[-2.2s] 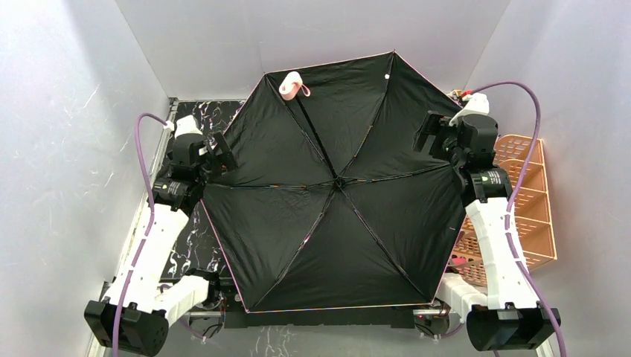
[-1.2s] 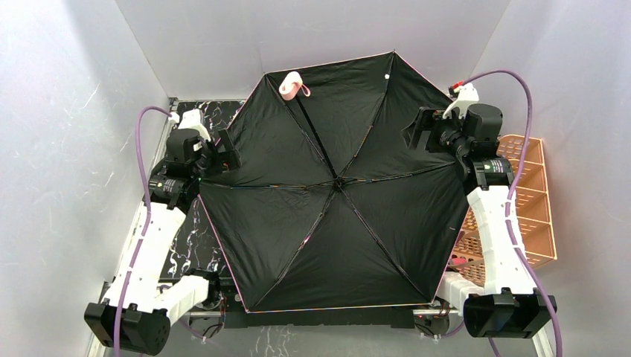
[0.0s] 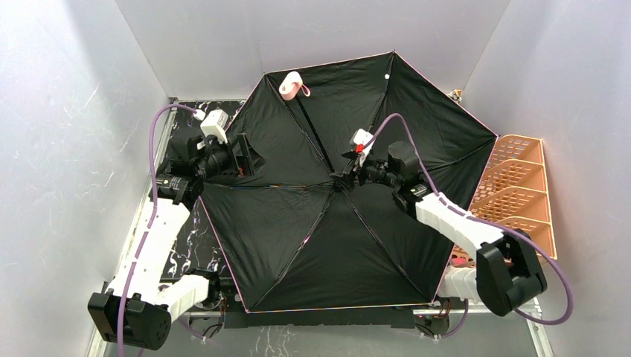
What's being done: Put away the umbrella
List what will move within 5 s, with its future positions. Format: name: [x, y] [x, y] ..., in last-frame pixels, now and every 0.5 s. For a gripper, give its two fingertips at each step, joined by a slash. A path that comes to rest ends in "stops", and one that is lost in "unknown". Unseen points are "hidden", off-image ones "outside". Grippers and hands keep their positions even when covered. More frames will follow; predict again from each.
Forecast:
pink and black folding umbrella: [341, 185] [338, 185] [336, 185] [335, 184] [334, 181] [340, 163] [362, 121] [383, 100] [372, 88] [360, 86] [355, 85]
robot's left gripper: [243, 160]/[266, 160] [243, 162]/[266, 162] [241, 163]/[264, 163] [239, 164]/[263, 163] [236, 164]/[261, 163] [218, 149]/[245, 144] [197, 137]/[228, 129] [220, 118]/[250, 116] [260, 114]/[284, 117] [284, 125]/[301, 128] [296, 134]/[298, 134]
robot's right gripper: [330, 173]/[341, 153] [326, 176]/[335, 159] [324, 172]/[330, 162] [321, 172]/[327, 160] [320, 167]/[321, 164] [324, 146]/[325, 142] [337, 100]/[339, 96] [344, 70]/[345, 67] [328, 60]/[328, 57] [319, 64]/[318, 61] [318, 65]/[318, 62]

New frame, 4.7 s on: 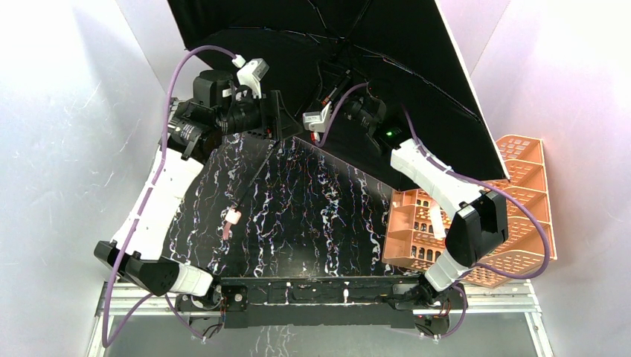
pink and black folding umbrella: [357, 85] [353, 85] [343, 86] [336, 87] [337, 85] [328, 86] [320, 86] [316, 83] stops
robot's left gripper: [285, 125]/[301, 129] [296, 134]/[298, 134] [297, 139]/[297, 140] [294, 154]/[294, 154] [304, 160]/[304, 161] [301, 161]/[302, 161] [301, 162]/[302, 162] [300, 162]/[300, 162] [294, 150]/[302, 152] [302, 133]/[317, 137] [311, 124]/[323, 126]
robot's right gripper: [318, 64]/[318, 61] [318, 65]/[318, 62] [329, 80]/[331, 65] [338, 123]/[354, 101] [331, 114]/[350, 108] [313, 102]/[325, 106] [307, 95]/[316, 99] [306, 94]/[308, 94] [308, 77]/[311, 78] [312, 86]/[315, 87] [312, 87]/[315, 89]

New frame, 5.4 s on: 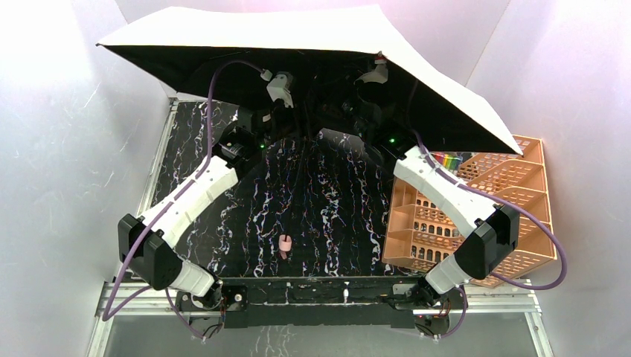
pink and black folding umbrella: [312, 84] [312, 85] [314, 81] [319, 75] [309, 87] [301, 96] [300, 97] [300, 99] [300, 103] [302, 116] [305, 129]
robot's left gripper: [310, 119]/[322, 121] [314, 117]/[324, 119] [319, 123]/[320, 123] [327, 107]/[328, 107] [317, 125]/[318, 125] [313, 137]/[314, 138] stops
robot's right gripper: [315, 87]/[318, 88] [315, 87]/[318, 88] [317, 93]/[324, 96] [323, 100]/[337, 98] [323, 108]/[336, 108] [310, 106]/[321, 108] [307, 90]/[314, 94] [303, 84]/[309, 88] [299, 83]/[305, 86] [298, 79]/[303, 81] [295, 84]/[296, 85]

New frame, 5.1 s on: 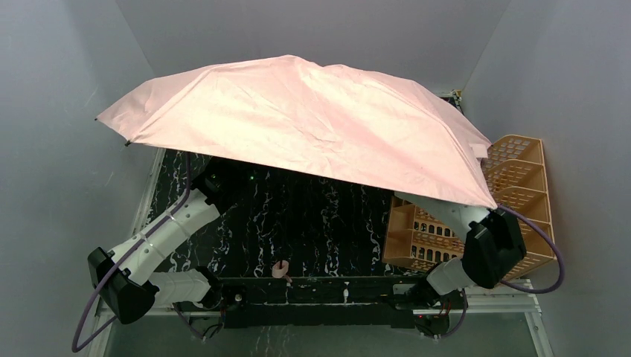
pink and black folding umbrella: [306, 132] [306, 123] [307, 114] [308, 107] [311, 106] [322, 103] [319, 113] [321, 116] stops
robot's left gripper: [314, 142]/[314, 143] [314, 146]/[315, 146] [293, 163]/[313, 172] [288, 196]/[299, 200] [295, 204]/[296, 205] [302, 196]/[302, 196] [306, 150]/[306, 150] [293, 146]/[310, 152] [279, 184]/[303, 193] [282, 185]/[297, 191] [289, 185]/[295, 187]
robot's right gripper: [303, 97]/[304, 97] [310, 106]/[312, 108] [323, 99]/[324, 102] [328, 92]/[329, 95] [328, 91]/[329, 94] [334, 91]/[335, 93] [303, 138]/[304, 141] [308, 134]/[310, 137] [311, 130]/[313, 133] stops

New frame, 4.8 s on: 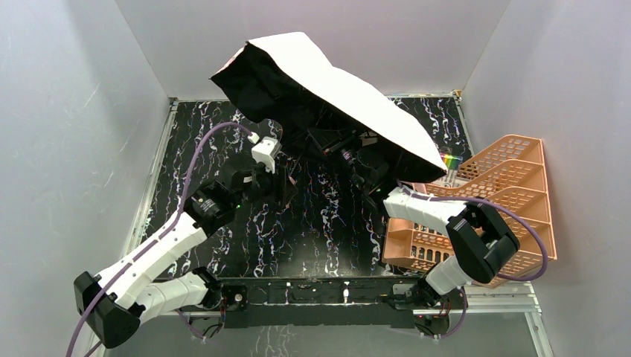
pink and black folding umbrella: [327, 116] [317, 116] [296, 121] [276, 120] [284, 154] [291, 172] [296, 173] [299, 180] [302, 193] [307, 199] [308, 199]
robot's left gripper: [286, 184]/[297, 189] [289, 184]/[295, 187] [294, 156]/[300, 158] [280, 150]/[287, 152] [258, 166]/[265, 167] [268, 202]/[274, 203] [271, 199]/[277, 199] [274, 201]/[280, 201] [269, 202]/[287, 203] [247, 175]/[268, 176] [228, 150]/[249, 149]
robot's right gripper: [312, 129]/[313, 132] [311, 129]/[312, 133] [293, 141]/[295, 144] [280, 135]/[282, 138] [257, 149]/[259, 153] [269, 186]/[272, 189] [295, 193]/[303, 203] [320, 199]/[331, 207] [341, 207]/[356, 211] [342, 154]/[362, 152] [329, 166]/[348, 161]

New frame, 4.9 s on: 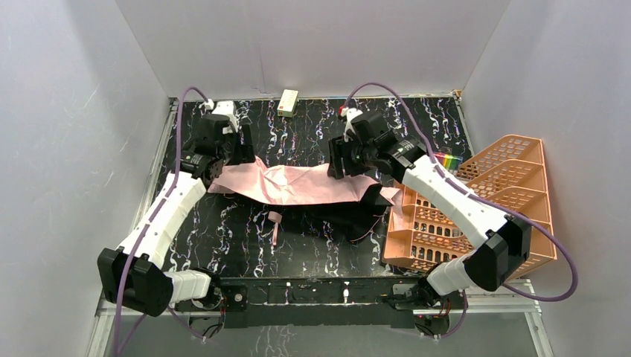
robot's left gripper: [231, 152]/[253, 152] [262, 175]/[276, 175] [267, 176]/[288, 176] [222, 136]/[245, 133] [217, 170]/[231, 168] [238, 188]/[249, 186] [282, 193]/[293, 194] [305, 182]/[314, 186] [281, 158]/[300, 160] [256, 163]/[279, 164] [264, 201]/[284, 200]
robot's right gripper: [328, 173]/[346, 167] [330, 189]/[345, 187] [325, 186]/[341, 184] [360, 158]/[379, 158] [374, 186]/[381, 186] [358, 204]/[363, 203] [328, 207]/[334, 208] [309, 211]/[318, 216] [326, 209]/[341, 210] [334, 233]/[350, 224] [317, 248]/[327, 235]

